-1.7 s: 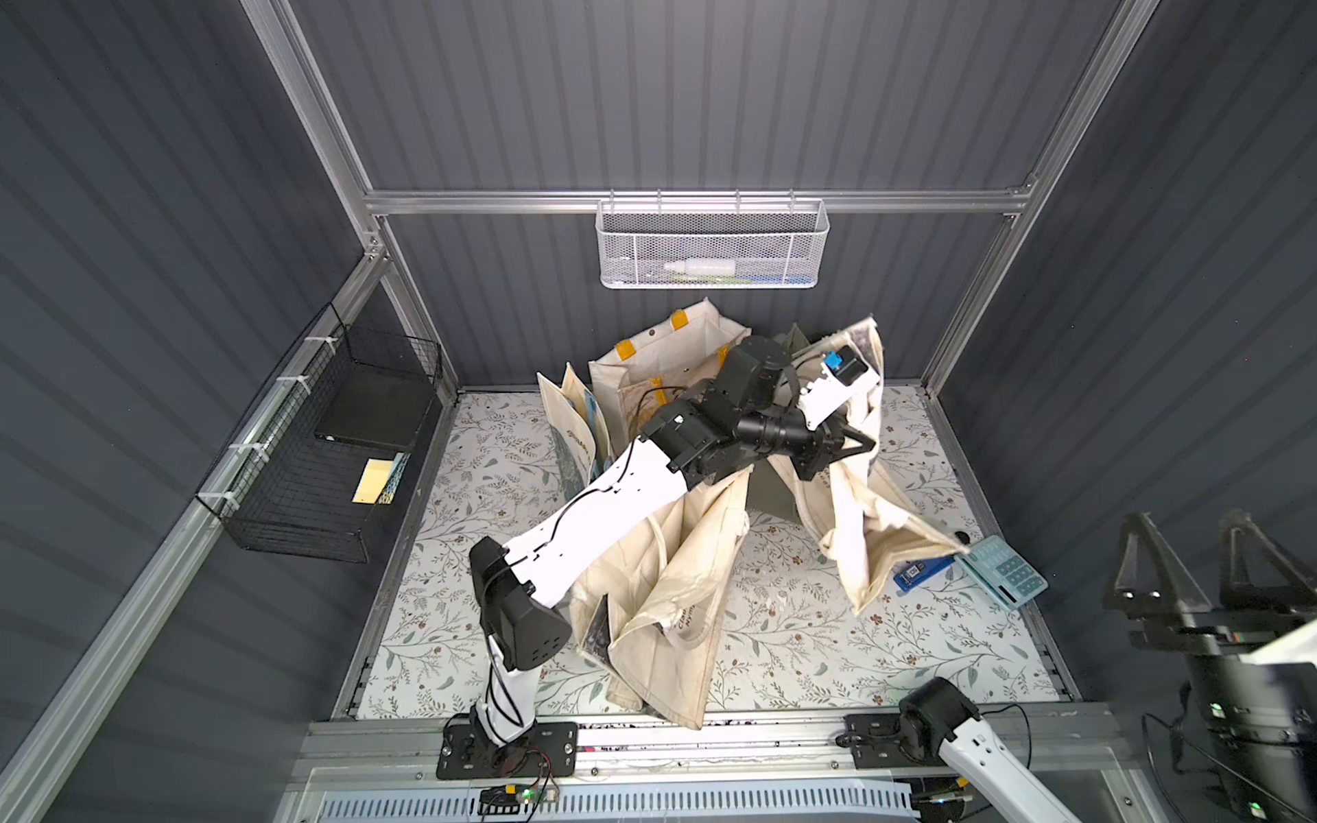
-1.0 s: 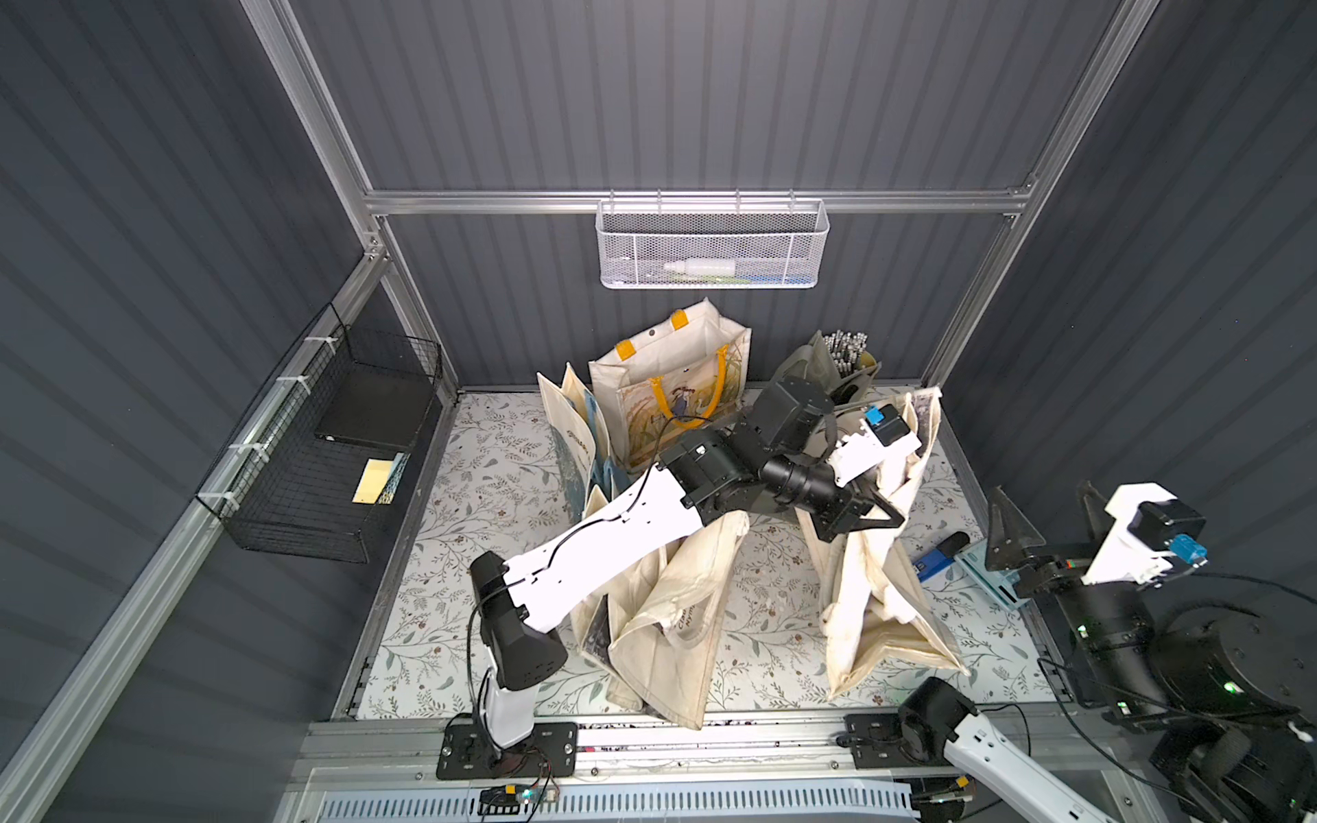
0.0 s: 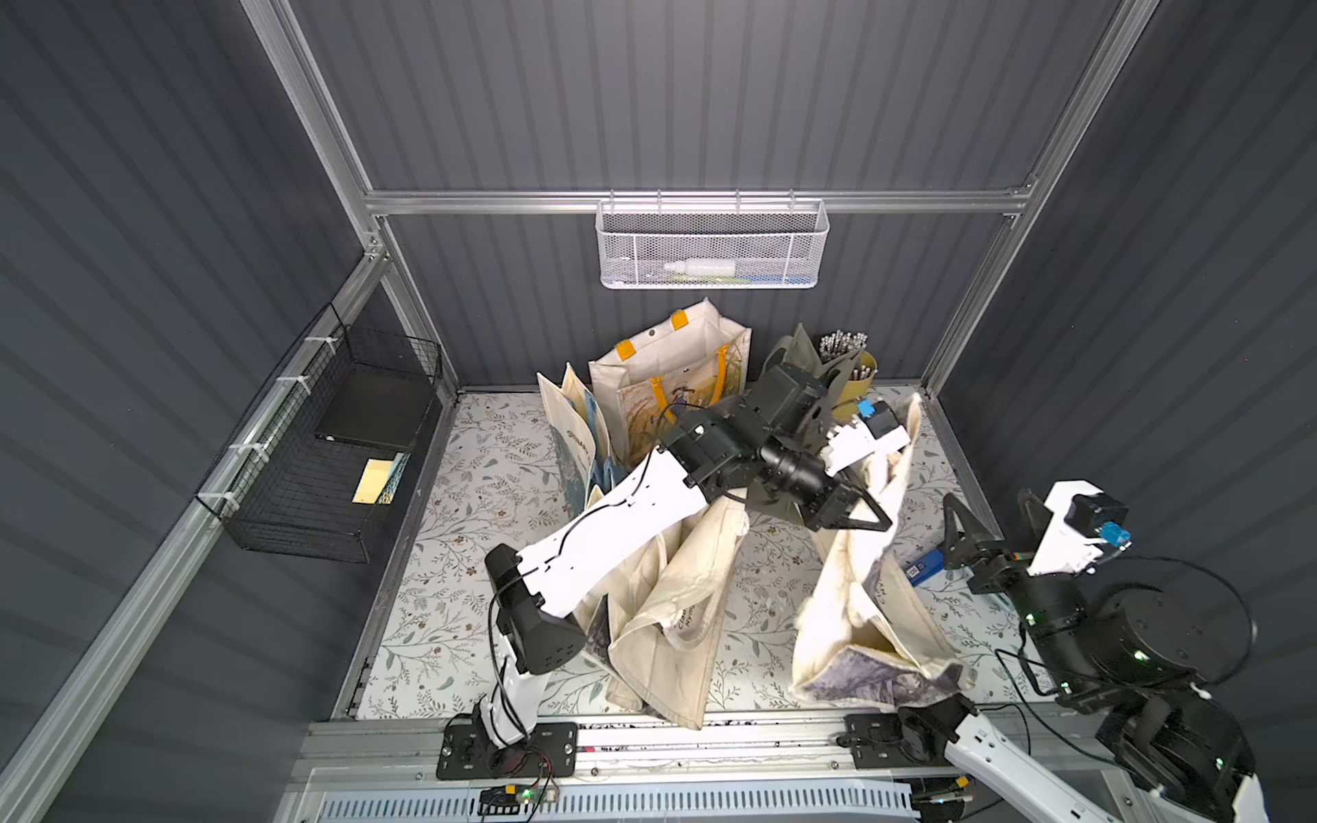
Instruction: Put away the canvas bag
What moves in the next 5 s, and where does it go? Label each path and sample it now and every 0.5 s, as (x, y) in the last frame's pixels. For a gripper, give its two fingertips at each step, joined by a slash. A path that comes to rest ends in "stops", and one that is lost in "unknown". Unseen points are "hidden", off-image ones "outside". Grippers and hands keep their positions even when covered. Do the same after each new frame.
cream Monet-print canvas bag: (873, 588) (844, 605) (816, 621) (794, 608) (798, 592) (823, 594) (828, 587) (826, 579) (831, 572) stops
robot's left gripper: (888, 527)/(889, 528) (857, 532)/(858, 533) (822, 532)/(823, 533) (792, 521)/(793, 523) (808, 516)/(810, 517) (822, 508)/(824, 509) (824, 496)/(833, 498) (829, 478)/(841, 479) (836, 465)/(847, 466) (797, 503)/(798, 504) (785, 580)/(787, 582)
robot's right gripper: (948, 493)/(1020, 491) (906, 489)/(972, 487) (877, 496)/(936, 492) (829, 520)/(875, 518) (826, 530)/(869, 533) (856, 547)/(903, 557) (864, 566)/(913, 562) (863, 601)/(897, 579) (859, 616)/(892, 596) (874, 625)/(907, 606) (858, 625)/(888, 609)

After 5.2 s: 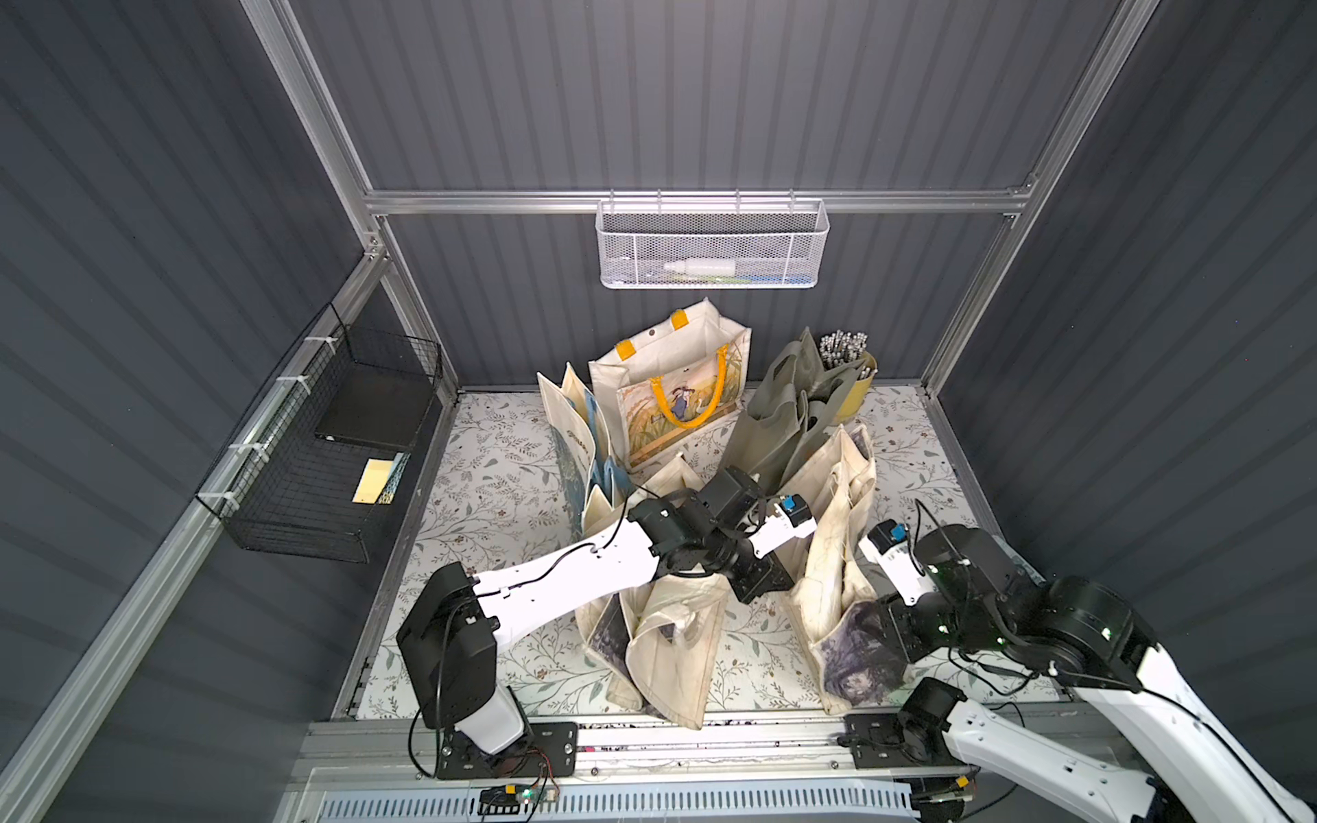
cream Monet-print canvas bag: (842, 576) (836, 578) (846, 572) (838, 551) (821, 549) (809, 560) (808, 560) (809, 558) (794, 544) (788, 531) (789, 522)
robot's left gripper: (790, 586)/(791, 587) (826, 601)/(828, 608) (855, 598)/(858, 608) (838, 583)/(843, 598) (802, 580)/(813, 604) (787, 594)/(800, 624) (779, 593)/(797, 627) (789, 595)/(791, 596) (761, 578)/(762, 579) (750, 560)/(752, 561) (753, 562)/(755, 563)
robot's right gripper: (859, 620)/(872, 614) (865, 583)/(868, 583) (855, 565)/(857, 566) (841, 555)/(843, 556) (816, 562)/(823, 563) (806, 560)/(811, 560) (801, 543)/(805, 544) (805, 546)/(823, 548) (837, 556)/(873, 553) (791, 610)/(826, 598) (811, 580)/(848, 572)

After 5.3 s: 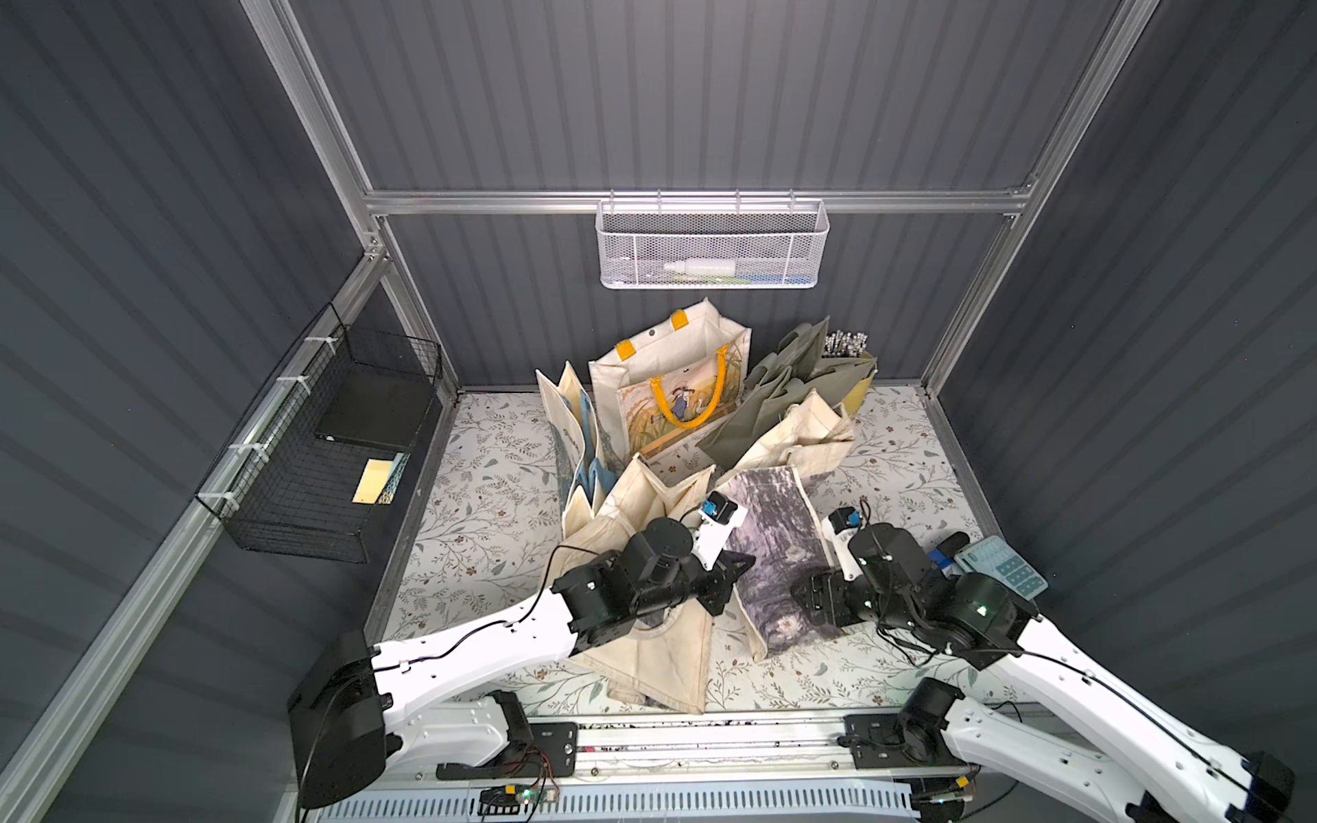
cream Monet-print canvas bag: (784, 518) (778, 514) (772, 510) (774, 511) (783, 513) (820, 519) (856, 525) (897, 523) (926, 510) (940, 493) (955, 480)
robot's left gripper: (751, 558)/(753, 559) (754, 555)/(755, 556) (771, 547)/(772, 549) (774, 548)/(775, 550) (793, 542)/(795, 543) (784, 498)/(823, 541) (722, 455)/(764, 483) (710, 445)/(736, 447) (753, 459)/(797, 499) (806, 496)/(841, 565) (835, 526)/(860, 602)
robot's right gripper: (794, 590)/(836, 582) (784, 587)/(811, 580) (769, 583)/(798, 571) (745, 591)/(783, 569) (768, 572)/(777, 568) (831, 563)/(834, 561) (870, 573)/(872, 571) (924, 575)/(925, 572) (939, 544)/(940, 542) (921, 515)/(925, 514) (947, 495)/(951, 495)

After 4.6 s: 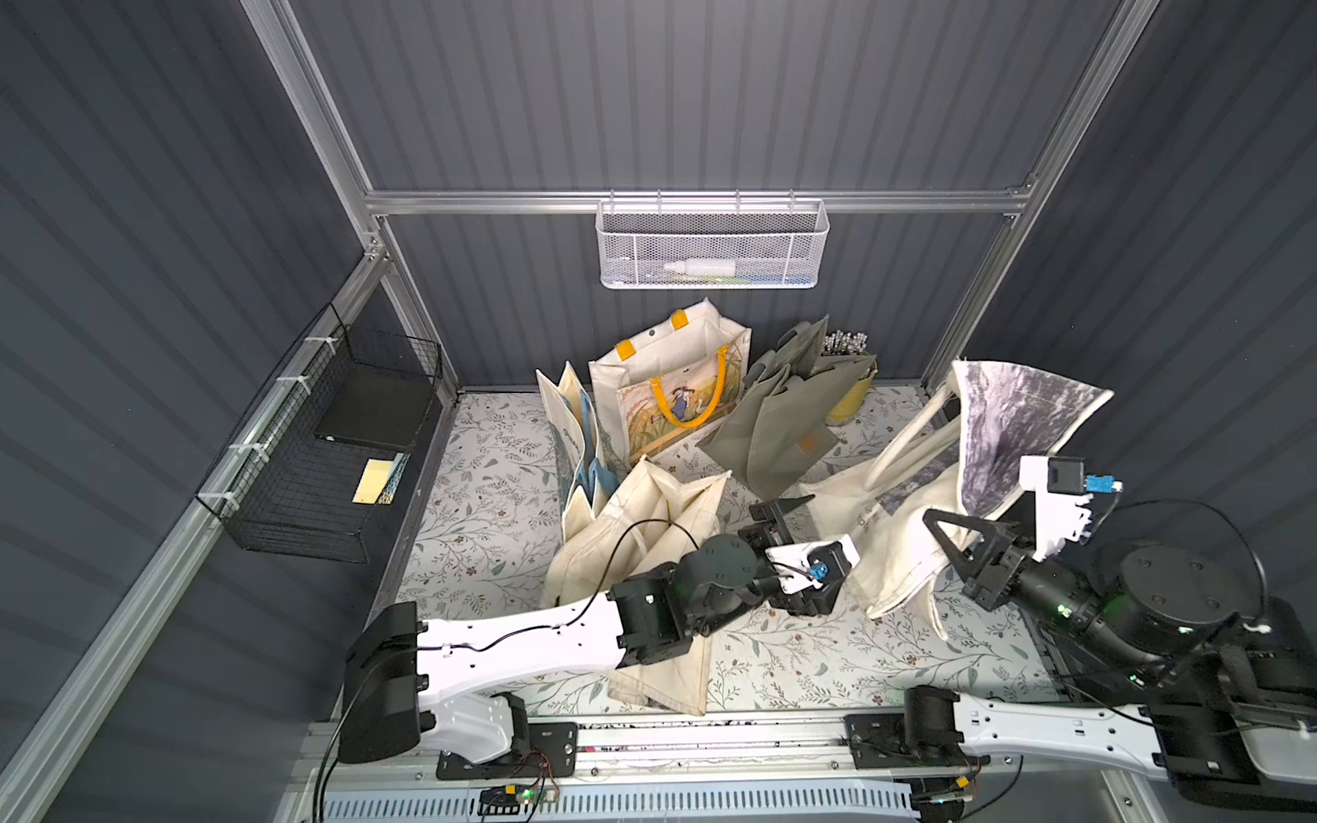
cream Monet-print canvas bag: (942, 490) (958, 478) (971, 467) (963, 473) (972, 480) (962, 514) (945, 535) (889, 529) (842, 545) (840, 543) (833, 508)
robot's left gripper: (815, 501)/(847, 571) (836, 526)/(861, 602) (848, 513)/(878, 585) (840, 493)/(881, 550) (856, 514)/(858, 517) (839, 491)/(841, 494) (835, 505)/(837, 507) (804, 494)/(807, 495) (787, 524)/(789, 524) (791, 519)/(793, 519) (798, 482)/(801, 483)
robot's right gripper: (927, 512)/(931, 511) (947, 494)/(950, 494) (954, 481)/(957, 482) (947, 477)/(949, 479) (950, 483)/(951, 484) (943, 499)/(944, 500) (931, 513)/(934, 516) (934, 507)/(939, 512) (944, 496)/(950, 501) stops

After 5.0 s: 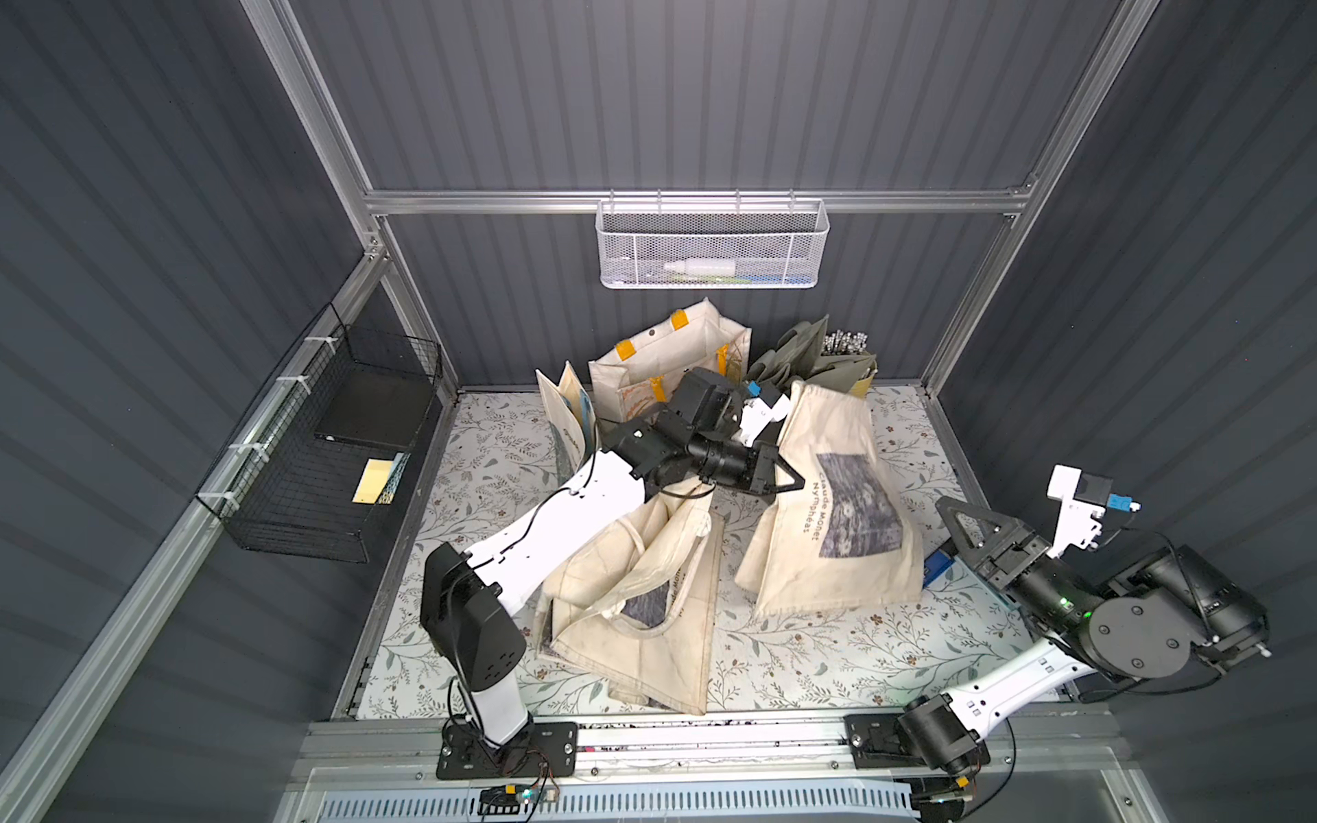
cream Monet-print canvas bag: (833, 508) (831, 518) (823, 500) (848, 508) (856, 521) (831, 537) (829, 558) (833, 578) (831, 584) (831, 597) (829, 598)
robot's left gripper: (798, 483)/(801, 483) (812, 495)/(815, 496) (802, 485)/(805, 487) (820, 509)/(823, 512) (828, 537)/(830, 541) (820, 581)/(822, 584) (825, 626)/(829, 636) (836, 603)/(865, 647) (809, 544)/(843, 571) (816, 594)/(841, 607) (801, 514)/(837, 534)
robot's right gripper: (941, 500)/(949, 506) (956, 488)/(962, 494) (940, 493)/(944, 494) (995, 435)/(1003, 438) (1002, 448)/(1012, 450) (997, 448)/(1007, 450) (987, 457)/(996, 457) (975, 462)/(983, 461) (992, 441)/(1000, 441) (990, 440)/(998, 440) (981, 450)/(990, 449)

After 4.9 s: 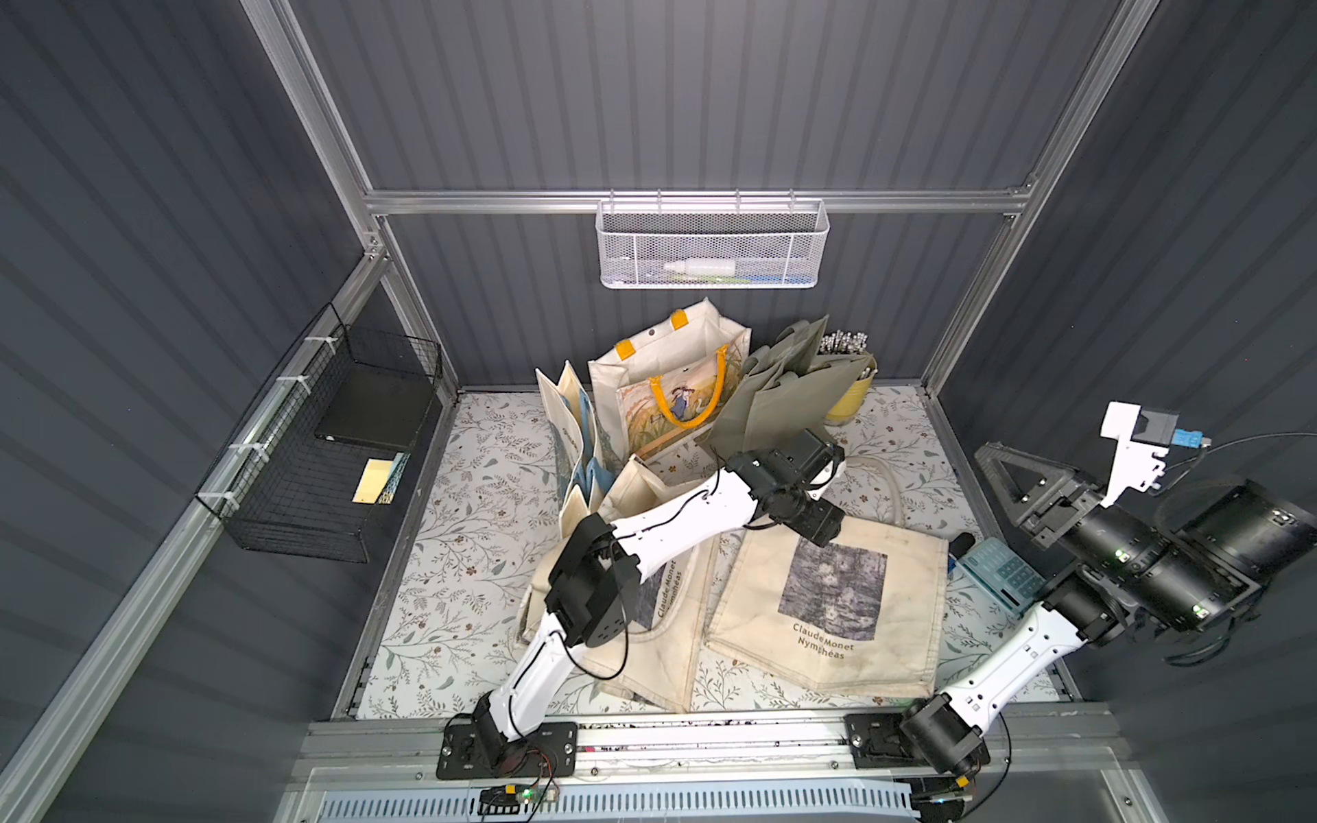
robot's left gripper: (801, 512)/(836, 533) (791, 527)/(825, 540) (787, 524)/(821, 537) (783, 530)/(815, 546) (767, 523)/(800, 543) (779, 497)/(813, 517) (760, 409)/(804, 427) (582, 408)/(632, 419) (576, 486)/(619, 507) (602, 490)/(643, 513) (621, 525)/(665, 558)
robot's right gripper: (981, 450)/(990, 449) (985, 414)/(986, 415) (1037, 436)/(1070, 442) (951, 433)/(1006, 442) (850, 427)/(899, 430) (808, 425)/(853, 425) (802, 396)/(842, 397) (751, 392)/(769, 390) (731, 385)/(755, 383) (714, 396)/(740, 393) (694, 417)/(720, 413)

